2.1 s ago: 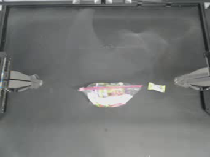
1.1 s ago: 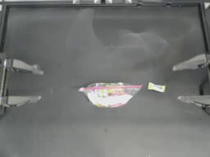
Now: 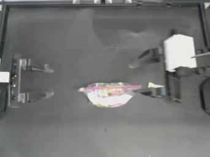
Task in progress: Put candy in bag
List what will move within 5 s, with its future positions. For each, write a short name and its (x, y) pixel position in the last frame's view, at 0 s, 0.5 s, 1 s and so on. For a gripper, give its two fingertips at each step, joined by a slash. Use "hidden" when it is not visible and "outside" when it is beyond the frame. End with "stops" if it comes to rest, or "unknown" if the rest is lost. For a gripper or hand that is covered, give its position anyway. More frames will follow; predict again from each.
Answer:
left gripper: (53, 71)/(53, 93) (55, 72)/(55, 93) (57, 73)/(57, 94) stops
right gripper: (129, 66)/(133, 91) (112, 66)/(115, 90) (96, 74)/(98, 98) (87, 78)/(90, 101) (84, 79)/(86, 102) (83, 79)/(85, 101) (82, 79)/(85, 101) (82, 80)/(84, 101) (82, 80)/(84, 100) (82, 82)/(83, 98) (82, 85)/(83, 96)

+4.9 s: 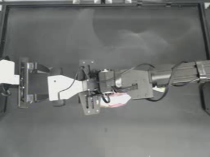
clear zip bag of candy: (110, 94) (110, 94) (110, 94) (110, 94) (110, 95) (110, 95) (112, 95) (114, 94) stops
left gripper: (57, 74)/(58, 95) (57, 74)/(58, 95) (57, 75)/(58, 95) (57, 75)/(58, 95) (57, 74)/(58, 95) (57, 74)/(58, 95) (59, 74)/(59, 96) (63, 75)/(63, 97) (70, 76)/(70, 98) (74, 77)/(74, 99) (77, 80)/(77, 97)
right gripper: (82, 84)/(83, 96) (82, 87)/(83, 93) (82, 89)/(83, 91) (82, 89)/(83, 91) (83, 89)/(83, 90) (83, 89)/(84, 90) (85, 89)/(85, 90) (88, 89)/(88, 90) (90, 88)/(91, 90) stops

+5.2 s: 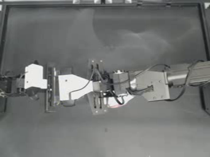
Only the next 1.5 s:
left gripper: (78, 81)/(78, 96) (80, 85)/(80, 91) (81, 87)/(81, 89) (82, 88)/(82, 89)

